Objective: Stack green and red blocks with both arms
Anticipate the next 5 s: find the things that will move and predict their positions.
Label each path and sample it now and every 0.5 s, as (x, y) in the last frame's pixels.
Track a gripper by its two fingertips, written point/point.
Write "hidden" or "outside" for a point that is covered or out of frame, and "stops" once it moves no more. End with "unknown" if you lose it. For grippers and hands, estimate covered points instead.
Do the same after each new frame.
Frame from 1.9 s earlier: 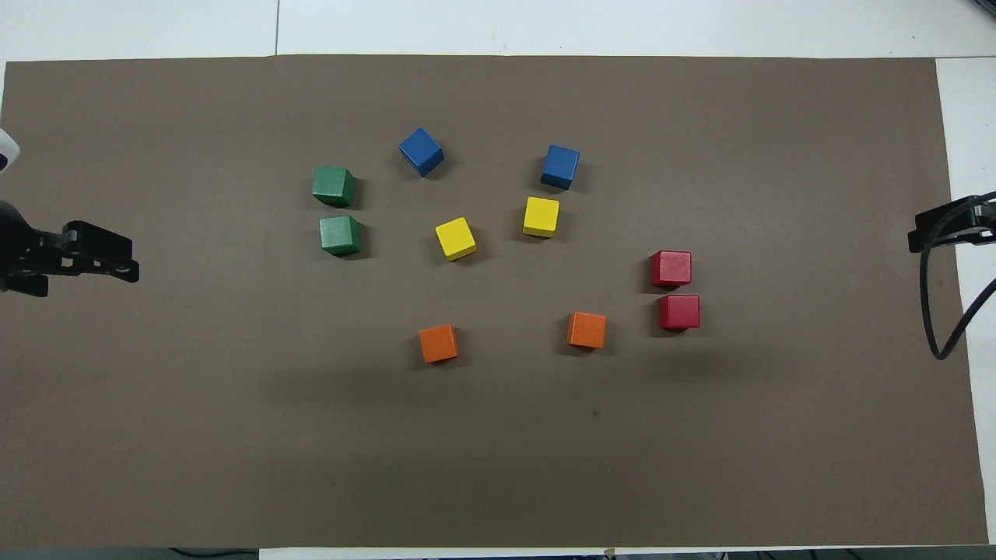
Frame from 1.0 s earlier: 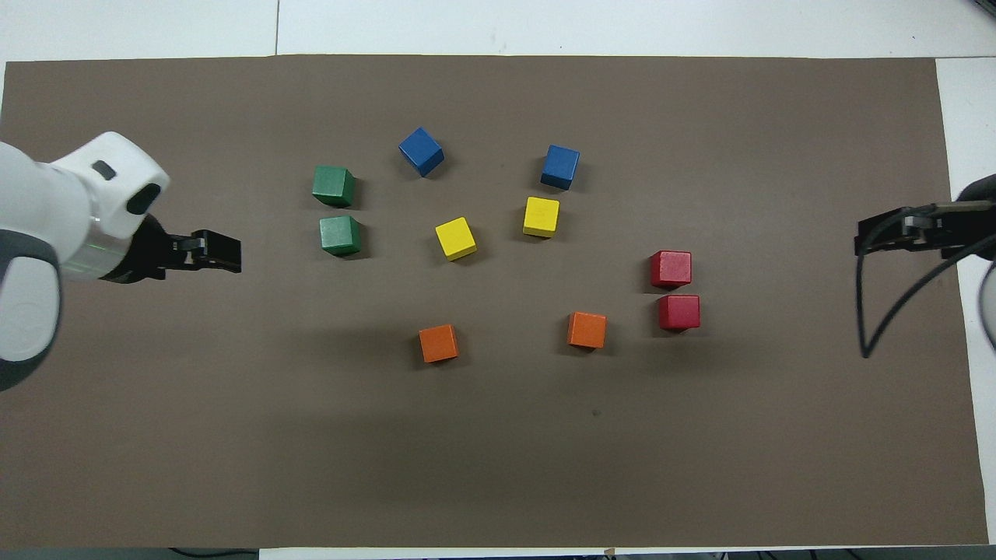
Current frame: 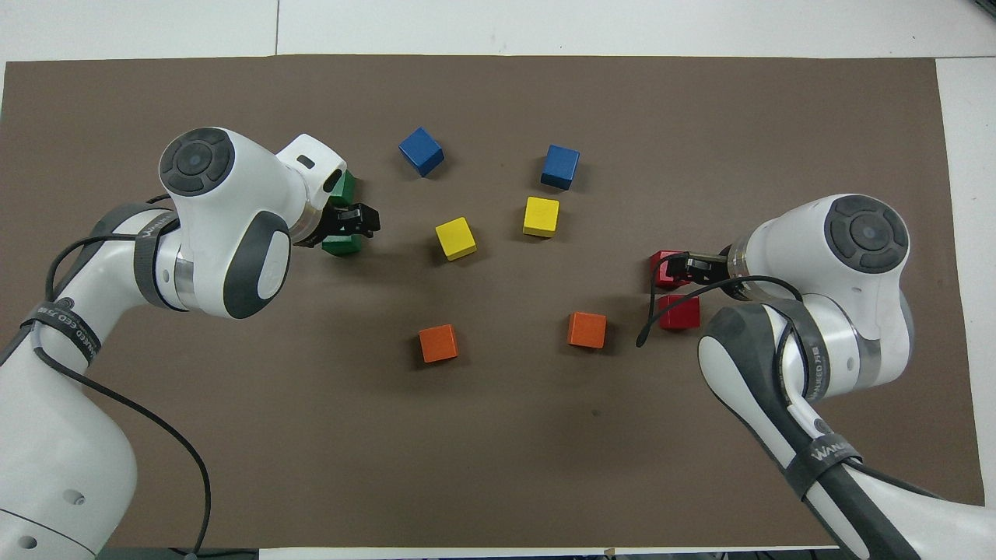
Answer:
green block: (339, 235) (339, 235) (342, 236) (346, 236) (268, 222) (174, 236) (145, 247) stops
red block: (679, 311) (679, 311) (679, 311) (679, 311) (789, 283) (818, 273) (822, 276) (820, 280) (819, 280) (819, 280) hidden
robot's left gripper: (366, 228)/(312, 238) (371, 227)/(319, 238) (373, 225)/(324, 236) (364, 232)/(335, 236) (309, 221)/(277, 225) (157, 235)/(124, 239) (167, 249)/(136, 252) (173, 248)/(124, 248) (156, 206)/(96, 202) (299, 176)/(240, 171) (337, 169)/(283, 165)
robot's right gripper: (736, 286)/(678, 274) (704, 301)/(649, 285) (702, 313)/(650, 297) (692, 319)/(662, 311) (803, 287)/(769, 287) (837, 275)/(805, 277) (832, 283)/(802, 285) (836, 284)/(806, 287) (835, 280)/(802, 283) (854, 272)/(800, 277) (814, 233)/(750, 237)

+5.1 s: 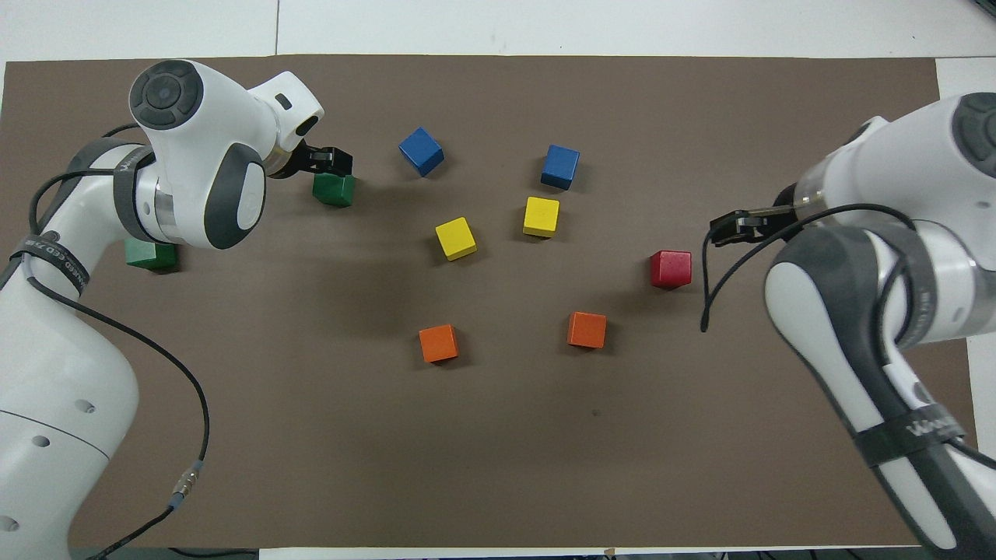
green block: (331, 185) (332, 186) (333, 188) (270, 176) (140, 210) (115, 237) (122, 239) (124, 237) stops
red block: (671, 268) (671, 268) (671, 268) (671, 268) (671, 268) (719, 276) (837, 280) (848, 274) stops
robot's left gripper: (338, 167)/(284, 164) (353, 176)/(301, 173) (351, 186)/(319, 183) (308, 175)/(276, 174) (150, 207)/(114, 207) (139, 239)/(105, 241) (145, 239)/(112, 242) (148, 239)/(112, 239) (156, 254)/(100, 252) (131, 255)/(71, 253) (85, 222)/(9, 224)
robot's right gripper: (783, 235)/(718, 238) (714, 245)/(654, 240) (718, 257)/(661, 250) (706, 262)/(651, 253) (695, 271)/(650, 264) (749, 274)/(715, 271) (869, 278)/(835, 280) (859, 272)/(826, 276) (866, 270)/(833, 275) (859, 274)/(827, 279) (856, 276)/(823, 281)

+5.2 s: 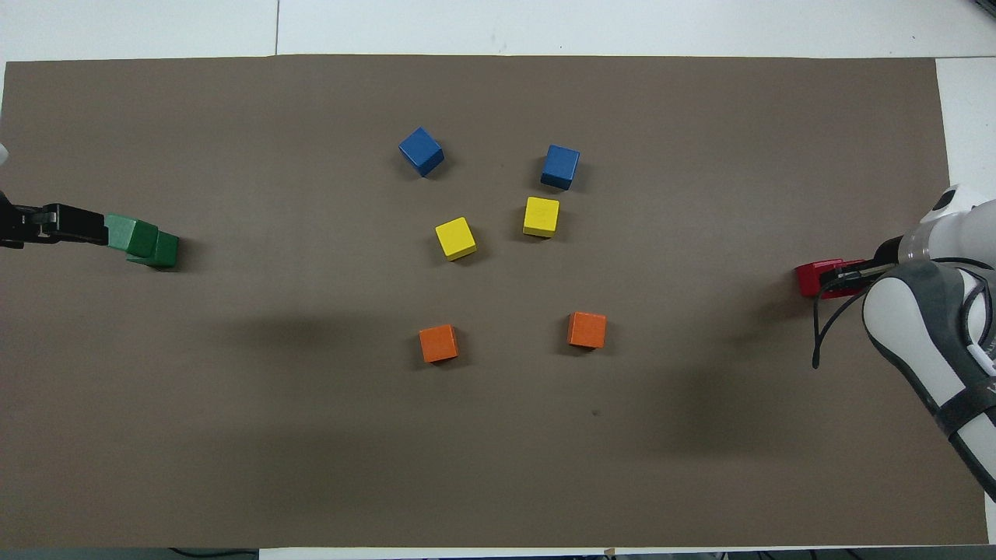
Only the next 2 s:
robot's left gripper: (96, 233)/(16, 237) (110, 260)/(29, 263) (120, 268)/(39, 271) (124, 271)/(45, 275) (128, 270)/(51, 275)
robot's right gripper: (856, 276)/(823, 281) (855, 276)/(823, 282) (873, 273)/(816, 282) (893, 267)/(833, 276) (972, 276)/(895, 288)

